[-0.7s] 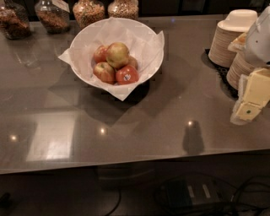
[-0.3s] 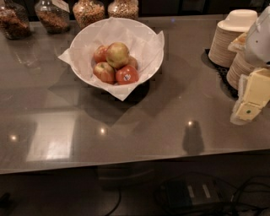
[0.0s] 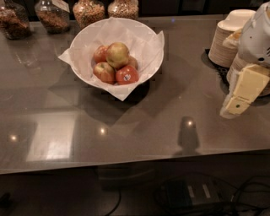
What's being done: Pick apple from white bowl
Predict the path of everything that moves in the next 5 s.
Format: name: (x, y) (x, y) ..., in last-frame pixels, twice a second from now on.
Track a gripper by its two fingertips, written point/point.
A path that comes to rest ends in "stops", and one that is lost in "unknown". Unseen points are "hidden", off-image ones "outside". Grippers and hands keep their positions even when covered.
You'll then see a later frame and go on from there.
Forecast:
robot gripper with yellow fingers: (226, 116)/(224, 43) (205, 102)/(214, 36) (175, 85)/(193, 30) (145, 69)/(168, 25) (126, 58)/(148, 22) (122, 60)/(144, 23) (112, 64)/(135, 27) (103, 68)/(126, 32) (101, 71)/(122, 37) (101, 69)/(119, 41) (105, 60)/(116, 43)

